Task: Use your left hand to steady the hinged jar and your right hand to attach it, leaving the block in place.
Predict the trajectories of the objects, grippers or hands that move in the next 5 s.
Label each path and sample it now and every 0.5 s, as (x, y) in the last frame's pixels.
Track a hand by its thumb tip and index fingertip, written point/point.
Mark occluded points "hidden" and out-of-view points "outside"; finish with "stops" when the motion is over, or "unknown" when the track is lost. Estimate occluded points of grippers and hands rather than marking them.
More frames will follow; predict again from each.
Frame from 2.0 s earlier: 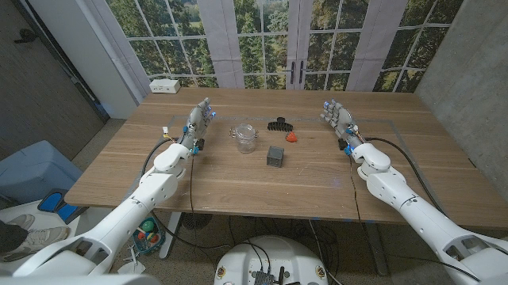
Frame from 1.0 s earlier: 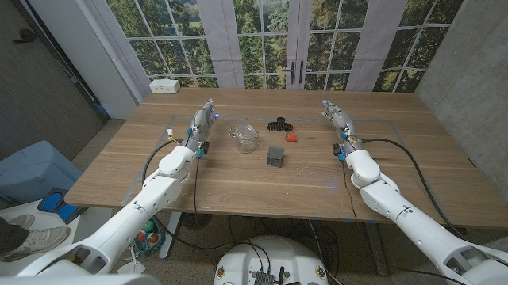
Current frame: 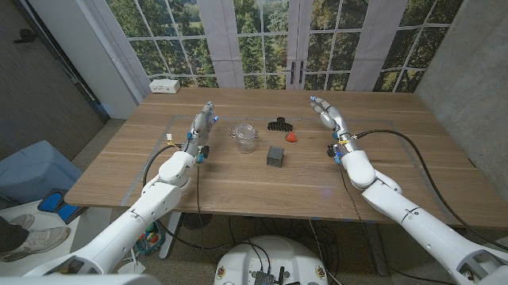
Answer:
right robot hand: (312, 105)/(312, 98) (306, 106)/(306, 98) (298, 110)/(298, 101) (290, 116)/(289, 104) (282, 121)/(281, 108) (276, 125)/(273, 112) (272, 129)/(268, 116) (269, 133)/(264, 119) (266, 136)/(260, 123) (260, 138)/(254, 125) (256, 140)/(250, 127)

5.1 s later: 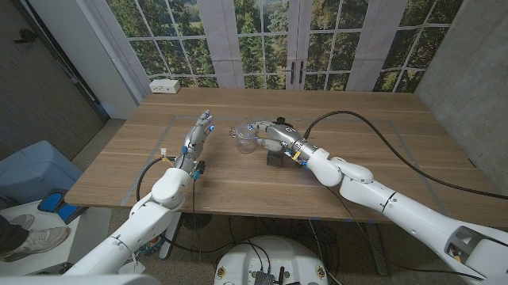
left robot hand: (210, 118)/(208, 111) (210, 118)/(208, 111) (211, 119)/(209, 113) (213, 121)/(211, 115) (216, 125)/(212, 120) (219, 132)/(214, 128) (227, 131)/(220, 125) (232, 130)/(226, 125) (236, 128)/(230, 127) (236, 129)/(231, 128) (235, 130)/(226, 129)
right robot hand: (256, 140)/(249, 127) (253, 141)/(245, 127) (251, 143)/(242, 127) stops

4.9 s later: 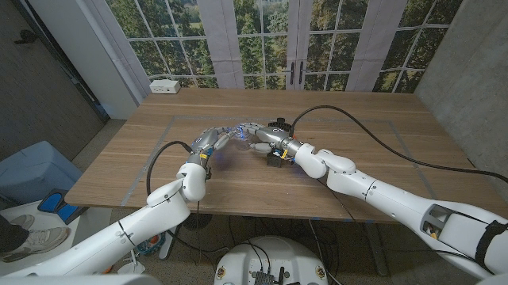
left robot hand: (235, 131)/(227, 129) (233, 129)/(224, 130) (231, 128)/(221, 131) (228, 128)/(216, 125) (233, 127)/(221, 123) (237, 126)/(227, 127) (239, 125)/(228, 129) stops

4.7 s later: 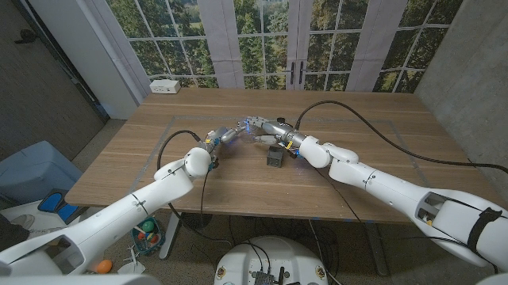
left robot hand: (244, 127)/(229, 131) (241, 127)/(228, 131) (234, 122)/(225, 123) (228, 117)/(221, 116) (227, 117)/(220, 115) (228, 117)/(221, 115) (228, 117)/(221, 114) (228, 116)/(221, 113) (225, 116)/(219, 109) stops
right robot hand: (255, 139)/(245, 120) (255, 139)/(245, 120) (251, 142)/(244, 122) (246, 147)/(242, 126) (245, 145)/(242, 129) (247, 139)/(245, 126) (250, 132)/(249, 120) (255, 124)/(254, 113) (264, 114)/(262, 105) (275, 108)/(273, 99) (287, 108)/(285, 96)

